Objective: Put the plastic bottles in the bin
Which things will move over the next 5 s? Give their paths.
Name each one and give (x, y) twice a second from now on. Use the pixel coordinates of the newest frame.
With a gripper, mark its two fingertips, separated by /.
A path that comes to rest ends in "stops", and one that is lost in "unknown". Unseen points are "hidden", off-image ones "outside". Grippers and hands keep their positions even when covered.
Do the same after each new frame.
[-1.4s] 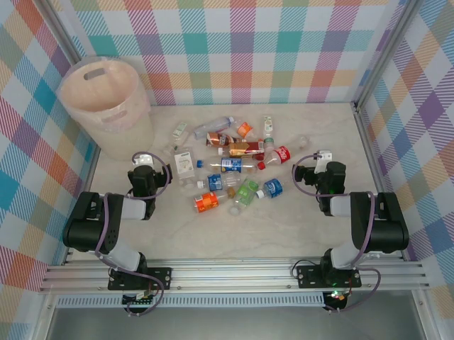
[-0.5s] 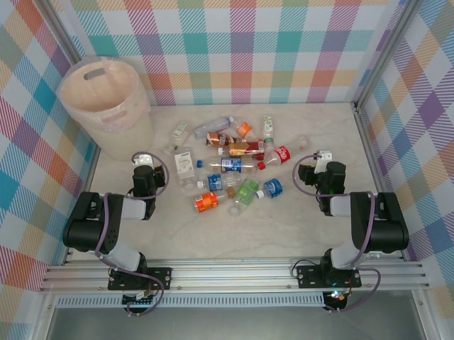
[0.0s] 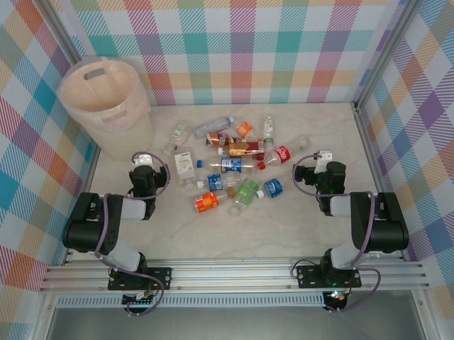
clear bottle with white label: (185, 168) (185, 168) (185, 168) (185, 168) (185, 168) (185, 168) (185, 168) (167, 129) (144, 78) (104, 58) (111, 76)
robot's left gripper: (140, 170)/(161, 166) (132, 161)/(157, 154) (133, 169)/(157, 158) (149, 175)/(170, 162) (168, 175)/(191, 165) (175, 176)/(198, 171) (178, 176)/(198, 173) (170, 150)/(191, 145) (134, 92)/(157, 83) (103, 78)/(122, 65) (116, 95)/(131, 83)
robot's right gripper: (298, 164)/(320, 163) (303, 152)/(326, 153) (305, 159)/(328, 163) (309, 156)/(332, 163) (309, 158)/(331, 165) (308, 157)/(331, 164) (308, 154)/(331, 162) (306, 152)/(328, 159) (301, 145)/(321, 152) stops

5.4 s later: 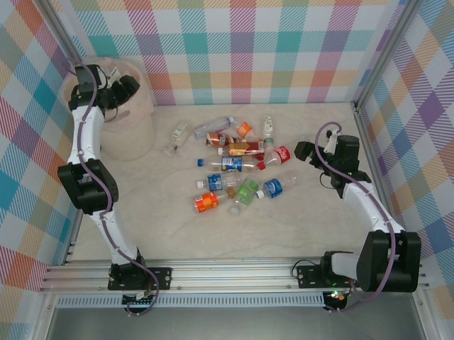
blue-label bottle with white cap: (279, 185) (279, 185) (279, 185) (279, 185) (279, 185) (278, 184) (274, 179) (265, 169) (251, 155) (248, 150) (225, 138)
robot's left gripper: (124, 99)/(137, 86) (128, 107)/(140, 91) (120, 110)/(137, 92) (113, 94)/(131, 78) (147, 98)/(162, 86) (195, 116)/(213, 112) (201, 139)/(220, 134) (231, 158)/(249, 161) (239, 153)/(256, 159) (245, 158)/(255, 162) (227, 149)/(239, 151)
robot's right gripper: (299, 147)/(319, 154) (297, 149)/(316, 157) (296, 154)/(315, 164) (295, 173)/(307, 191) (284, 174)/(293, 194) (285, 173)/(292, 186) (284, 167)/(292, 178) (268, 153)/(276, 161) (254, 138)/(261, 145) (249, 131)/(255, 138) (247, 122)/(260, 132)

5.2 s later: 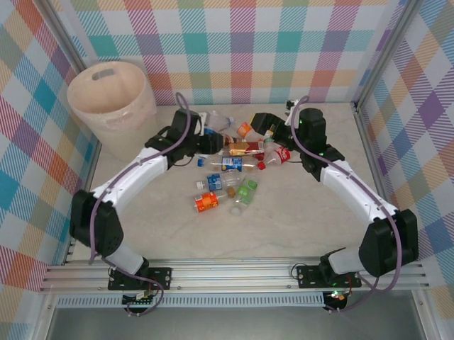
blue-label bottle with white cap: (211, 132) (145, 81) hidden hidden hidden hidden hidden hidden hidden hidden hidden
robot's left gripper: (205, 141)/(219, 141) (138, 93)/(158, 90) (105, 83)/(124, 80) (97, 92)/(114, 89) (82, 97)/(101, 94) (79, 101)/(106, 97) (97, 86)/(126, 76) (160, 99)/(180, 89) (176, 128)/(194, 119) (171, 143)/(190, 133) (171, 145)/(191, 136)
robot's right gripper: (252, 119)/(267, 127) (256, 123)/(274, 129) (256, 126)/(273, 130) (255, 132)/(272, 136) (259, 132)/(277, 137) (267, 135)/(288, 141) (279, 141)/(301, 151) (294, 152)/(313, 166) (289, 157)/(306, 171) (298, 139)/(311, 154) (295, 138)/(306, 151)

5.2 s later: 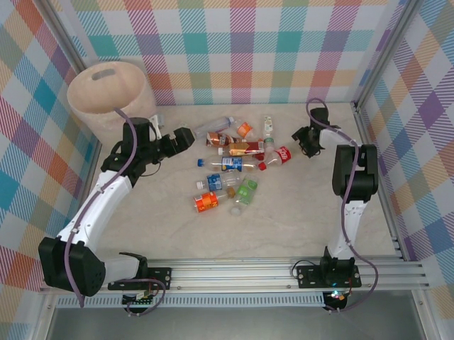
red-label cola bottle: (286, 152) (287, 160) (275, 155) (262, 164) (254, 165) (250, 163) (230, 146) (201, 120) (146, 65) (95, 42) (84, 66)
robot's left gripper: (173, 146)/(192, 136) (184, 152)/(203, 143) (225, 162)/(243, 161) (243, 171)/(261, 175) (252, 175)/(263, 177) (250, 169)/(261, 171) (233, 159)/(245, 160) (197, 127)/(212, 126) (143, 71)/(160, 69) (91, 57)/(109, 52) (82, 80)/(99, 73)
robot's right gripper: (296, 139)/(305, 150) (300, 143)/(309, 152) (283, 131)/(293, 138) (265, 140)/(275, 146) (260, 143)/(269, 150) (260, 133)/(275, 145) (281, 148)/(299, 161) (270, 148)/(291, 153) (276, 145)/(299, 149) (276, 147)/(299, 150) (274, 148)/(297, 152)

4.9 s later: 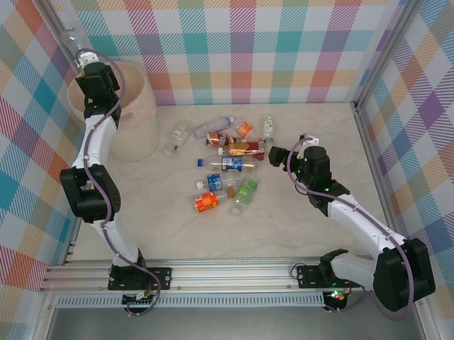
red-label cola bottle: (84, 61) (83, 82) hidden hidden (112, 101) stops
clear bottle with green cap: (268, 132) (268, 132) (268, 132) (268, 132) (268, 132) (268, 132) (269, 132) (273, 132) (279, 136) (271, 144) (252, 146)
robot's left gripper: (83, 77)/(100, 70) (74, 88)/(94, 78) (77, 85)/(101, 70) (122, 83)/(145, 67) (167, 127)/(188, 115) (155, 145)/(177, 134) (153, 148)/(175, 136) (153, 150)/(176, 138) (165, 152)/(185, 140) (193, 146)/(210, 136) (224, 148)/(239, 141)
robot's right gripper: (274, 148)/(297, 152) (274, 149)/(296, 153) (273, 149)/(295, 155) (275, 152)/(296, 160) (272, 143)/(288, 151) (267, 138)/(279, 143) (264, 141)/(276, 145) (268, 141)/(275, 143) (274, 147)/(282, 149) (265, 158)/(273, 159) (246, 162)/(253, 161)

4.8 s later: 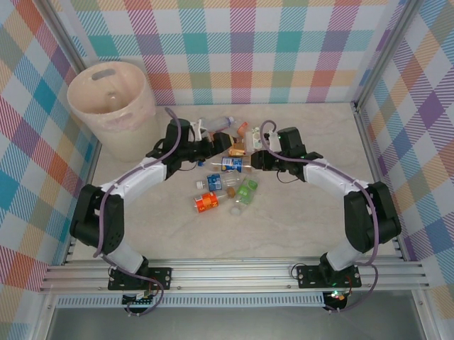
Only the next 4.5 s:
clear bottle with green cap: (257, 145) (243, 147) (238, 147) (234, 145) (210, 140) (181, 107) (145, 73) (111, 76) hidden hidden
robot's left gripper: (218, 150)/(232, 142) (226, 145)/(241, 137) (231, 146)/(242, 141) (227, 144)/(237, 140) (209, 139)/(220, 135) (172, 104)/(186, 100) (126, 64)/(144, 60) (94, 75)/(111, 68) (110, 97)/(131, 86) (126, 90)/(151, 77)
robot's right gripper: (251, 160)/(258, 161) (240, 166)/(246, 165) (235, 166)/(240, 165) (233, 164)/(246, 159) (255, 154)/(277, 151) (267, 147)/(291, 150) (267, 148)/(291, 151) (265, 146)/(289, 149) (263, 146)/(287, 150) (260, 155)/(283, 159)

